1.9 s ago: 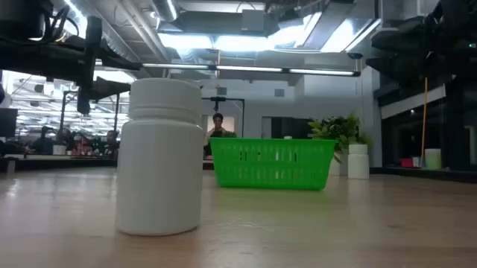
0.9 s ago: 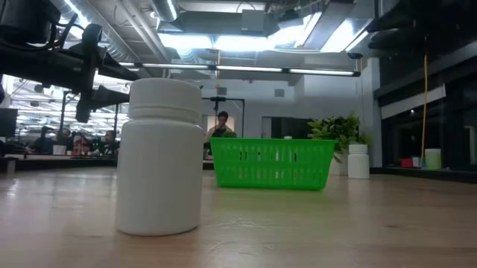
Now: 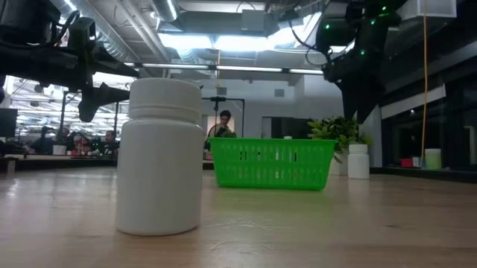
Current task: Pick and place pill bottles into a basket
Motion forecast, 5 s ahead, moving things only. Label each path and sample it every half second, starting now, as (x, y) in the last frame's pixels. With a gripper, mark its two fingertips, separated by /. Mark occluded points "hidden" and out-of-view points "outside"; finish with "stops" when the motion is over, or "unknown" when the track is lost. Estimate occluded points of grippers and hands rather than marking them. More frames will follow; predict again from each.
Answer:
white pill bottle: (359, 162) (359, 162) (359, 162) (359, 162) (345, 143) (312, 96) (288, 57) (283, 67) (279, 114) (285, 145) (303, 159)
robot's right gripper: (346, 123)/(359, 126) (349, 146)/(360, 145) (349, 151)/(360, 151) (352, 150)/(359, 152) (354, 149)/(359, 151) (327, 110)/(330, 115) (289, 15)/(291, 27) (290, 57)/(290, 67) (282, 95)/(282, 101) (279, 118)/(280, 121) (301, 143)/(301, 144)

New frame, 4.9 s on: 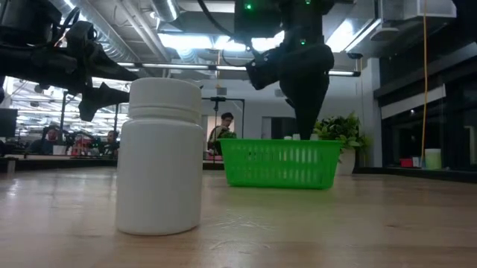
robot's right gripper: (305, 143)/(305, 144) (298, 143)/(299, 144) (301, 141)/(303, 143) (300, 130)/(304, 135) (269, 45)/(278, 51) (277, 73)/(286, 77) (284, 114)/(292, 116) (279, 125)/(288, 128) (275, 130)/(285, 132) (283, 149)/(292, 150) (280, 151)/(289, 152)

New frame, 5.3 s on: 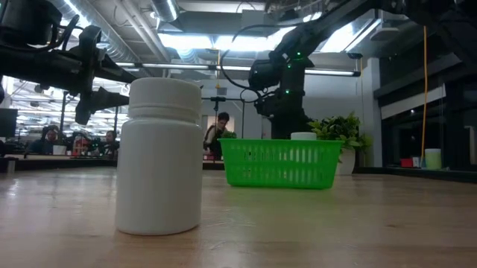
white pill bottle: (281, 161) (281, 161) (247, 92) (240, 67) (263, 113) (269, 145) (268, 148) stops
robot's right gripper: (281, 151)/(288, 152) (281, 148)/(285, 149) (249, 81)/(252, 85) (238, 43)/(243, 51) (268, 104)/(274, 107) (271, 132)/(278, 134) (267, 135)/(274, 136) stops

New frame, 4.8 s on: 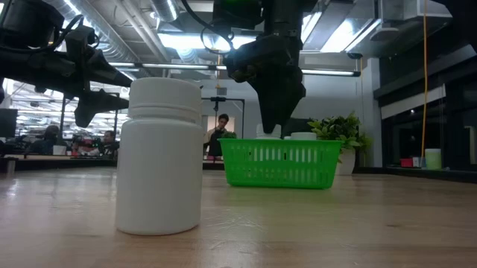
robot's left gripper: (135, 106)/(137, 88) (135, 106)/(137, 88) (138, 96)/(139, 76) (142, 15)/outside (144, 72)/(148, 66) (130, 113)/(139, 113) (125, 136)/(135, 139) (112, 152)/(121, 155) (120, 150)/(127, 151) (126, 146)/(134, 146) (128, 146)/(133, 146)
robot's right gripper: (268, 134)/(275, 137) (266, 134)/(277, 137) (222, 53)/(234, 64) outside outside outside outside stops

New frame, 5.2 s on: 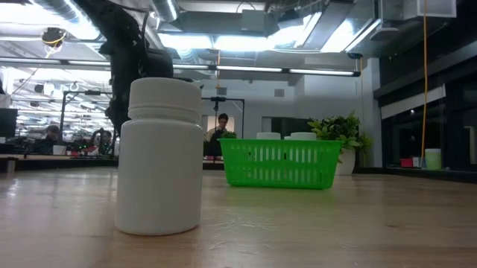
white pill bottle: (303, 159) (303, 159) (303, 159) (303, 159) (303, 159) (303, 159) (300, 159) (297, 158) (292, 158) stops
white pill bottle: hidden hidden (177, 73) (181, 81) (238, 110) (250, 121) (245, 145) (243, 155) stops
green plastic basket: (280, 163) (280, 163) (280, 163) (280, 163) (280, 163) (280, 163) (275, 163) (270, 163) (264, 162) (261, 162) (260, 162)
robot's left gripper: (130, 145)/(134, 144) (155, 111)/(157, 105) (175, 74)/(173, 64) (183, 80)/(177, 71) (238, 101)/(235, 94) (248, 110)/(246, 103) (241, 141)/(239, 136) (241, 144)/(240, 142) stops

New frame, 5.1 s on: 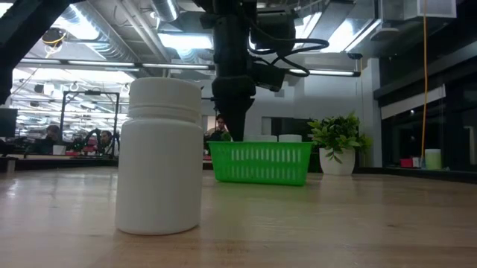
robot's left gripper: (239, 143)/(239, 145) (237, 117)/(237, 118) (192, 27)/(199, 29) (133, 13)/(148, 15) (142, 39)/(152, 39) (154, 40)/(162, 37) (154, 40)/(163, 36) (158, 38)/(167, 34) stops

